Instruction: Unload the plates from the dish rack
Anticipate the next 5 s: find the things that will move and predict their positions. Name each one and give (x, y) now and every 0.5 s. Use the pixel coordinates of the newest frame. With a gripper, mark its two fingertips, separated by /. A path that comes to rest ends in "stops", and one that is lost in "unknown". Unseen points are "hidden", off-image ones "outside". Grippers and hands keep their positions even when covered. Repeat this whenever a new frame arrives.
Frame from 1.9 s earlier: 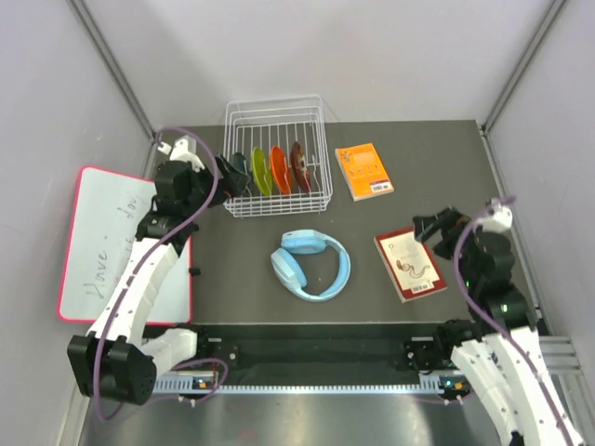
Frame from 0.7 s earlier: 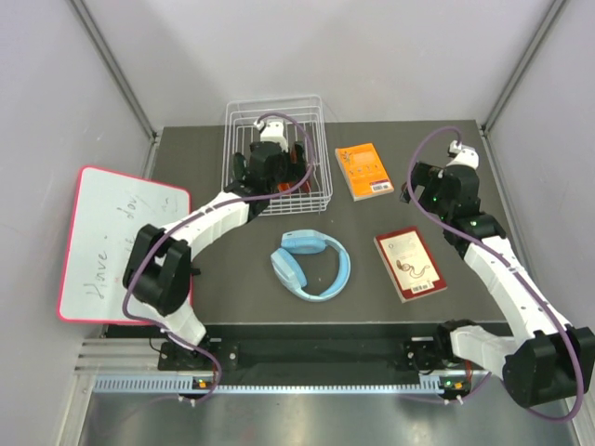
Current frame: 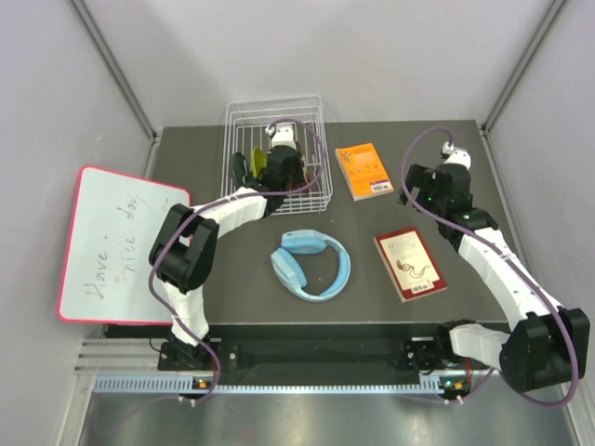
red floral plate: (299, 167) (299, 165) (293, 166) (291, 166) (292, 155) (307, 148) (338, 170) (353, 181) (360, 186) (424, 177) (440, 184)
robot's left gripper: (291, 167)/(299, 166) (291, 164)/(298, 163) (283, 162)/(283, 162) (282, 162)/(283, 162) (282, 150)/(282, 150) (284, 135)/(284, 135) (319, 160)/(319, 160) (335, 168)/(335, 168) (334, 176)/(338, 176) (296, 157)/(327, 159) (269, 161)/(300, 161)
robot's right gripper: (402, 190)/(434, 199) (401, 192)/(433, 200) (404, 193)/(436, 201) (406, 193)/(439, 202) (405, 196)/(438, 205) (388, 195)/(418, 201) (369, 189)/(389, 195) (365, 190)/(369, 195) (372, 197)/(372, 198) (440, 177)/(440, 178) (454, 204)/(454, 204)

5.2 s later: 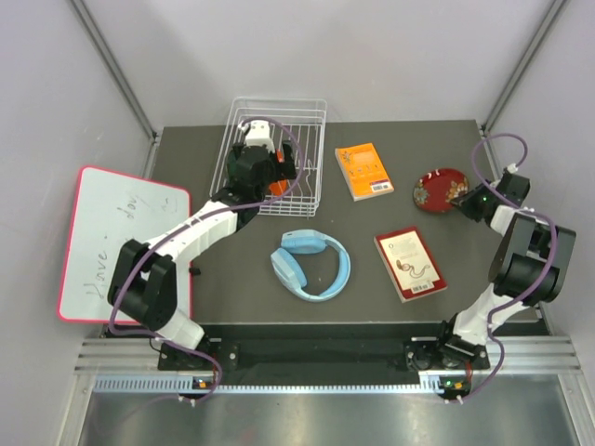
orange plate: (276, 173) (276, 171) (276, 172) hidden hidden (298, 158) (338, 171) (362, 186) (434, 180) (440, 182) (440, 185)
robot's left gripper: (261, 160)/(292, 159) (262, 165)/(289, 163) (264, 166)/(284, 164) (265, 167)/(266, 167) (267, 161)/(268, 161) (282, 152)/(283, 152) (330, 179)/(331, 178) (336, 186)/(351, 185) (292, 170)/(325, 172) (248, 164)/(281, 162) (243, 167)/(275, 164)
robot's right gripper: (454, 202)/(454, 202) (447, 202)/(458, 215) (459, 185)/(474, 198) (447, 197)/(464, 210) (437, 199)/(457, 212) (415, 197)/(435, 207) (379, 187)/(393, 193) (380, 187)/(380, 187) (458, 184)/(458, 184) (458, 189)/(458, 189) (456, 185)/(463, 193)

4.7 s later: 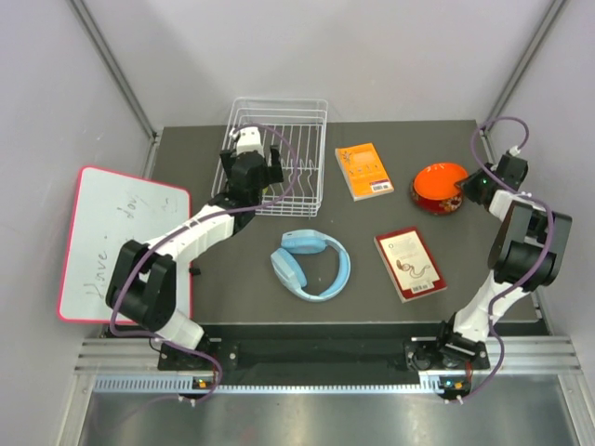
lime green plate: (258, 171) (259, 171) (260, 172) (259, 170) (266, 164) (303, 174) (340, 184) (376, 180) (423, 185) (439, 191) (438, 191)
robot's left gripper: (243, 165)/(274, 163) (243, 168)/(274, 165) (236, 172)/(264, 168) (247, 172)/(247, 172) (246, 163)/(247, 163) (251, 150)/(251, 150) (318, 176)/(319, 176) (318, 187)/(338, 187) (263, 168)/(296, 166) (228, 172)/(259, 165) (228, 174)/(258, 168)
robot's right gripper: (458, 185)/(459, 186) (451, 192)/(464, 204) (453, 183)/(472, 194) (433, 200)/(453, 209) (427, 204)/(447, 213) (406, 208)/(427, 217) (369, 191)/(382, 197) (370, 189)/(370, 189) (457, 184)/(458, 184) (455, 196)/(456, 197) (448, 192)/(461, 205)

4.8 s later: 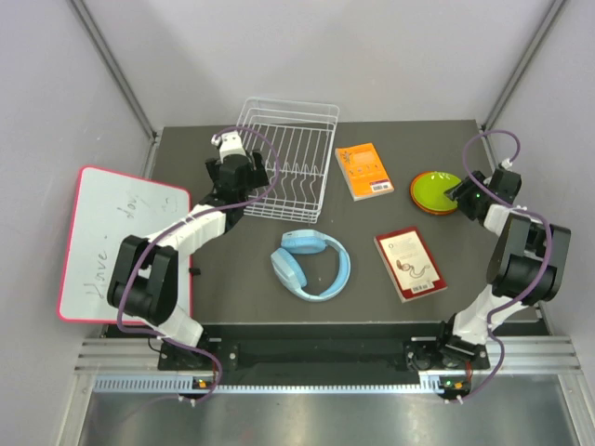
white wire dish rack: (279, 160) (281, 159) (282, 159) (284, 158) (283, 159) (284, 161) (291, 162) stops
dark teal plate: hidden hidden hidden hidden hidden hidden (254, 157) (300, 165) (350, 192) (389, 189) (428, 187)
robot's left gripper: (228, 175)/(258, 169) (226, 175)/(255, 169) (230, 170)/(243, 167) (235, 171)/(235, 171) (233, 171)/(234, 171) (231, 165)/(232, 165) (239, 151)/(240, 151) (290, 169)/(291, 169) (323, 188)/(323, 188) (328, 188)/(329, 188) (296, 184)/(325, 185)
robot's right gripper: (447, 193)/(458, 204) (464, 179)/(482, 191) (459, 197)/(479, 209) (455, 202)/(475, 214) (454, 207)/(474, 218) (454, 208)/(475, 220) (443, 210)/(467, 223) (391, 202)/(406, 208) (364, 194)/(377, 199) (364, 193)/(364, 193) (446, 188)/(447, 189)

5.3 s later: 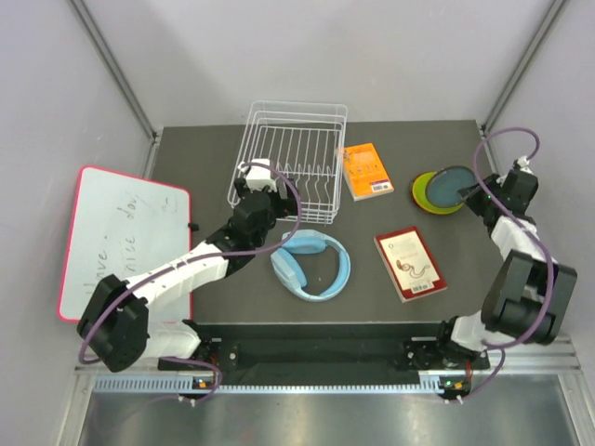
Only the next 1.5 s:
dark teal plate: (451, 187) (445, 190) (439, 190) (438, 191)
robot's left gripper: (265, 189)/(297, 190) (252, 194)/(285, 194) (260, 195)/(292, 197) (271, 196)/(302, 200)
robot's right gripper: (462, 193)/(463, 194) (456, 194)/(458, 196) (444, 187)/(457, 198) (453, 175)/(469, 186)

